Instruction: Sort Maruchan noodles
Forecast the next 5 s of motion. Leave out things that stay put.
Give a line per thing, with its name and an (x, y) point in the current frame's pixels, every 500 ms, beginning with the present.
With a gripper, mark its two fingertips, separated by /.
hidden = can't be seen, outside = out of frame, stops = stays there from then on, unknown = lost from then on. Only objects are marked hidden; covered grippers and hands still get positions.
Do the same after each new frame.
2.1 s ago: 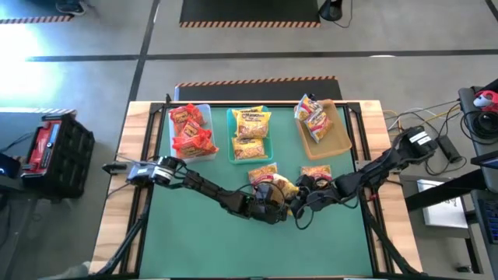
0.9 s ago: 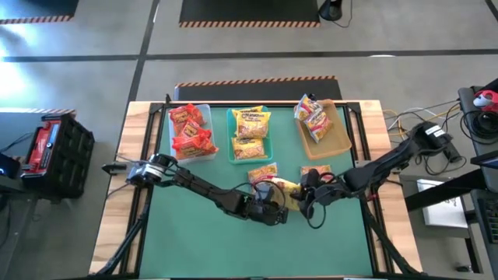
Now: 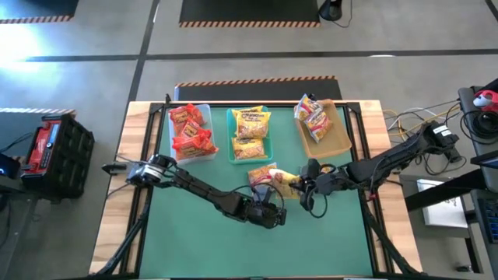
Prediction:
yellow Maruchan noodle packet: (285, 184) (276, 163) (268, 142) (260, 138) (253, 138) stops
robot's left gripper: (279, 208)/(279, 208) (274, 209)/(274, 209) (267, 204)/(267, 204) (260, 204)/(260, 204) (255, 206)/(255, 206) (254, 207)/(254, 207) (255, 207)/(255, 207) (256, 199)/(256, 199) (258, 192)/(258, 192) (262, 185)/(262, 185) (278, 195)/(278, 195)
robot's right gripper: (290, 185)/(290, 185) (281, 159)/(281, 159) (274, 141)/(274, 140) (264, 140)/(264, 140) (257, 141)/(257, 141) (254, 134)/(255, 130) (258, 125)/(260, 120) (274, 149)/(275, 144) (287, 180)/(288, 176) (291, 188)/(292, 184) (292, 187)/(293, 184)

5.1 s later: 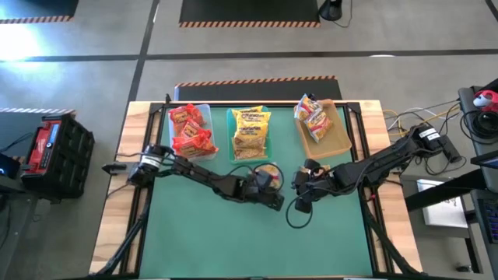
pink and yellow noodle packet: (266, 178) (269, 180) (273, 185) (281, 193) (281, 194) (277, 193) (278, 193) (277, 194) (283, 197) stops
robot's left gripper: (278, 191)/(278, 191) (263, 182)/(263, 182) (264, 195)/(264, 195) (287, 206)/(287, 206) (279, 200)/(279, 200) (273, 198)/(273, 198) (287, 198)/(287, 198) (271, 202)/(271, 202) (286, 212)/(286, 212) (283, 207)/(283, 207) (277, 209)/(277, 209)

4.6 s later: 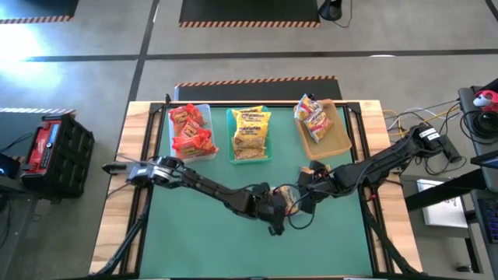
pink and yellow noodle packet: (283, 200) (281, 201) (279, 200) (277, 200) (277, 200) (278, 200) (278, 200) (278, 200) (277, 201) (277, 201) (287, 180)
robot's left gripper: (281, 208)/(281, 208) (276, 209)/(276, 209) (271, 207)/(271, 207) (269, 206)/(269, 206) (268, 206)/(268, 206) (267, 206)/(267, 206) (267, 206)/(267, 206) (266, 206)/(266, 206) (266, 206)/(266, 206) stops
robot's right gripper: (298, 189)/(299, 186) (297, 194)/(299, 187) (293, 202)/(296, 196) (291, 203)/(294, 197) (291, 202)/(294, 197) (290, 195)/(296, 188) (283, 196)/(290, 188) (276, 200)/(281, 193) (277, 199)/(280, 195) (278, 198)/(280, 196) (281, 198)/(282, 196)

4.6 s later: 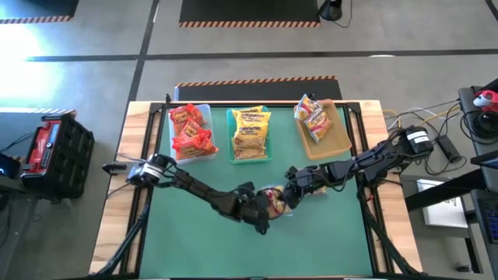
pink and yellow noodle packet: (277, 201) (289, 175) (301, 148) (310, 132) (314, 134) (318, 136) (320, 137) stops
robot's left gripper: (266, 202)/(266, 202) (262, 204)/(262, 204) (262, 204)/(262, 204) (262, 204)/(262, 204) (262, 202)/(262, 202) (262, 203)/(262, 203) (262, 204)/(262, 204) (262, 204)/(262, 204) (272, 202)/(272, 202) (287, 196)/(287, 196) (286, 196)/(286, 196)
robot's right gripper: (278, 199)/(280, 197) (282, 196)/(283, 195) (290, 168)/(292, 167) (316, 129)/(318, 127) (322, 137)/(323, 135) (322, 137)/(323, 133) (330, 120)/(334, 114) (316, 118)/(322, 114) (309, 153)/(313, 149) (316, 171)/(320, 168) (312, 177)/(316, 176)

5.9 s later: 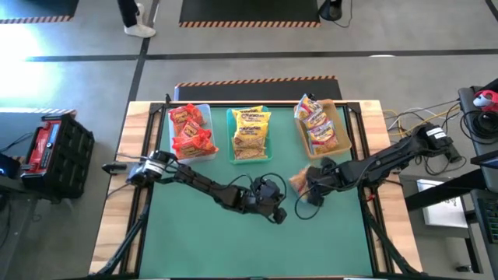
pink and yellow noodle packet: (307, 183) (300, 190) (300, 189) (299, 187) (296, 185) (296, 186) (297, 187) (298, 189) (296, 190) stops
robot's left gripper: (286, 196)/(286, 196) (286, 196)/(286, 196) (286, 196)/(286, 196) (286, 196)/(286, 196) (286, 197)/(286, 197) (289, 197)/(289, 197) (291, 194)/(291, 194) (293, 195)/(293, 195) (283, 196)/(283, 196) (280, 195)/(280, 195) (275, 196)/(275, 196)
robot's right gripper: (310, 186)/(312, 181) (302, 187)/(299, 184) (300, 192)/(301, 189) (300, 191)/(303, 189) (301, 192)/(302, 189) (299, 195)/(299, 192) (307, 191)/(308, 188) (307, 191)/(308, 188) (307, 191)/(308, 188) (305, 187)/(307, 181) (298, 183)/(303, 176)

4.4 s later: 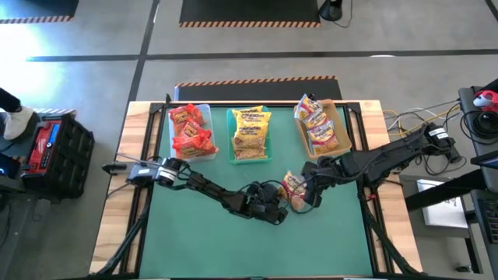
robot's left gripper: (280, 195)/(280, 195) (275, 196)/(275, 196) (275, 197)/(275, 197) (275, 197)/(275, 198) (275, 198)/(275, 198) (275, 197)/(275, 197) (276, 196)/(276, 196) (286, 204)/(286, 204) (282, 200)/(282, 200) (289, 196)/(289, 196) (285, 202)/(285, 202)
robot's right gripper: (306, 189)/(307, 184) (300, 183)/(305, 176) (297, 183)/(302, 178) (294, 187)/(299, 183) (290, 186)/(295, 182) (291, 186)/(296, 183) (293, 185)/(294, 184) (292, 184)/(293, 182) (297, 181)/(298, 180) (298, 182)/(299, 180) (298, 186)/(300, 182)

